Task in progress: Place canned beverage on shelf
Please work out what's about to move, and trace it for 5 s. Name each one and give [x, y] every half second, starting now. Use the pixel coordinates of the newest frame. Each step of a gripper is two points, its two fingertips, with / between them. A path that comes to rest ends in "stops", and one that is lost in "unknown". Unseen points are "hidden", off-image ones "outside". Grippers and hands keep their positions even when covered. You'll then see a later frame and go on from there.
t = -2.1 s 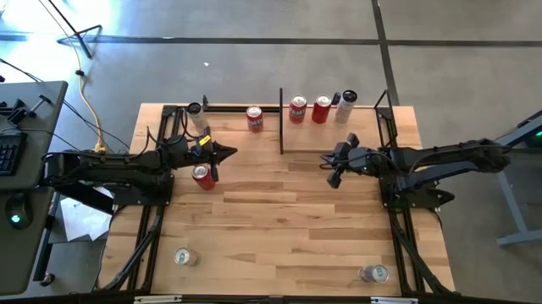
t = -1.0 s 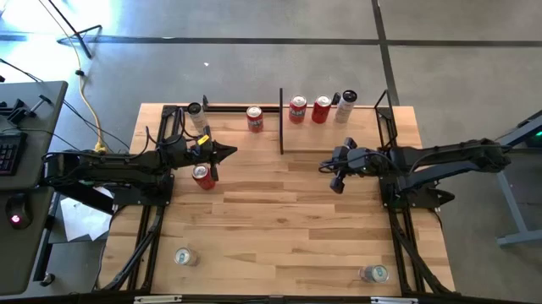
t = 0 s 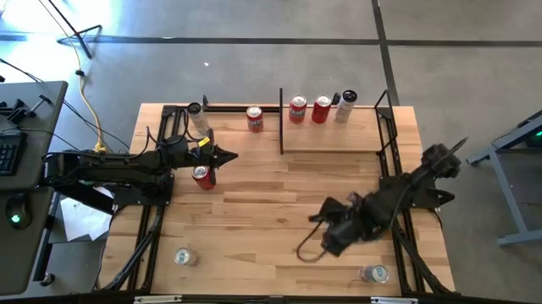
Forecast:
blue and silver slim can: [373, 274] hidden hidden [373, 274] [373, 274] [373, 274] [373, 274] [368, 273] [352, 267] [340, 199] [336, 150]
robot's right gripper: [332, 231]/[336, 225] [360, 275]/[375, 265] [376, 281]/[393, 275] [375, 274]/[391, 267] [374, 274]/[390, 267] [370, 276]/[386, 269] [373, 277]/[389, 270] [369, 279]/[385, 272] [358, 260]/[368, 250] [335, 192]/[342, 180] [341, 149]/[345, 137]

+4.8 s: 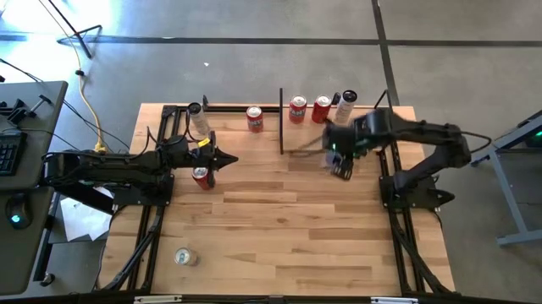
blue and silver slim can: [333, 158] [340, 139] [354, 124] [363, 113] [363, 112] [363, 114] [364, 115] hidden hidden hidden hidden
robot's left gripper: [238, 159]/[238, 159] [232, 150]/[232, 150] [230, 141]/[230, 141] stops
robot's right gripper: [337, 161]/[342, 148] [345, 140]/[348, 128] [363, 126]/[365, 115] [368, 116]/[370, 105] [364, 115]/[368, 104] [365, 116]/[372, 103] [370, 110]/[379, 97] [366, 123]/[367, 122] [363, 124]/[363, 123] [367, 117]/[367, 117] [363, 119]/[363, 119]

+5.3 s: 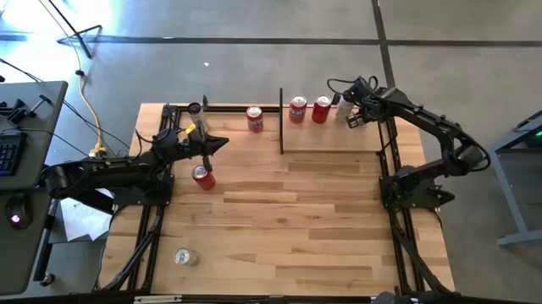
robot's left gripper: [229, 140]/[229, 140] [231, 145]/[231, 145] [236, 151]/[236, 151] [238, 148]/[238, 148] [247, 144]/[247, 144] [253, 129]/[254, 130] [252, 111]/[258, 118] [254, 107]/[263, 116] [249, 105]/[259, 113] stops
robot's right gripper: [369, 115]/[369, 115] [367, 112]/[367, 112] [341, 118]/[341, 118] [327, 119]/[327, 119] [324, 115]/[324, 115] stops

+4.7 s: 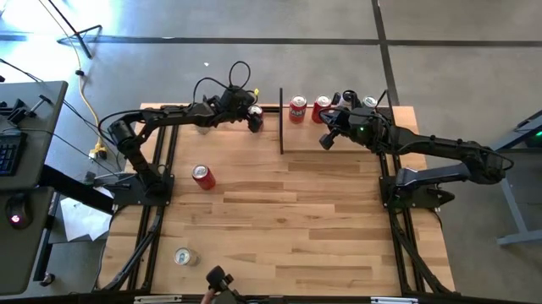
red soda can: [256, 119] [256, 134] [256, 148] [271, 150] [288, 141] [297, 131] stops
robot's left gripper: [251, 107]/[259, 116] [248, 111]/[255, 119] [253, 130]/[260, 139] [266, 134]/[274, 142] [281, 130]/[290, 139] [297, 118]/[306, 127] [293, 112]/[302, 120] [295, 112]/[304, 121] [294, 113]/[304, 122] [295, 108]/[305, 122] [286, 118]/[293, 134]
robot's right gripper: [321, 114]/[321, 114] [321, 114]/[321, 114] [321, 118]/[321, 118] [319, 125]/[319, 125] [323, 126]/[323, 126] [335, 120]/[335, 120] [335, 121]/[335, 121] [335, 121]/[335, 121] [335, 121]/[335, 121] [336, 122]/[336, 122] [329, 131]/[329, 131]

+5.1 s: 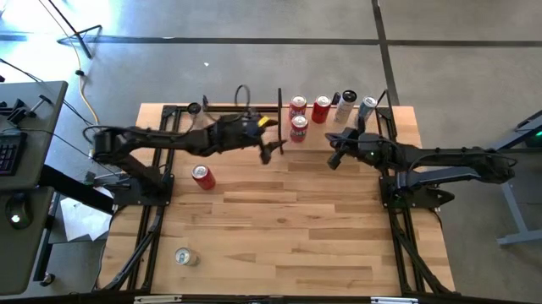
robot's left gripper: [280, 123]/[286, 140] [260, 142]/[261, 160] [255, 149]/[256, 162] [254, 153]/[254, 158] [245, 154]/[245, 155] [233, 161]/[233, 161] [210, 175]/[210, 175] [199, 168]/[203, 173] [190, 169]/[202, 180] [192, 167]/[204, 179] [203, 167]/[209, 178]
robot's right gripper: [325, 134]/[325, 134] [312, 138]/[312, 138] [310, 130]/[310, 130] [309, 121]/[309, 121] [304, 124]/[304, 124] [293, 141]/[293, 141] [280, 155]/[280, 155] [279, 155]/[279, 155] [279, 158]/[279, 158] [278, 164]/[278, 164] [279, 164]/[279, 164]

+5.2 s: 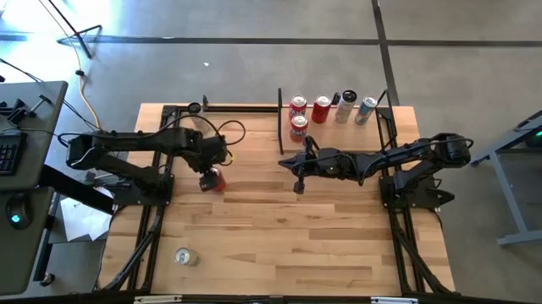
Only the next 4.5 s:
red soda can: [215, 179] [240, 177] [257, 179] [260, 183] [261, 184] [262, 186] [262, 187] [262, 186] [264, 185] [266, 184]
robot's left gripper: [211, 168]/[214, 179] [238, 166]/[239, 178] [256, 168]/[255, 180] [261, 172]/[259, 184] [260, 172]/[259, 185] [261, 173]/[259, 188] [263, 166]/[262, 185] [245, 179]/[245, 190] [251, 186]/[251, 186] [257, 177]/[257, 177]

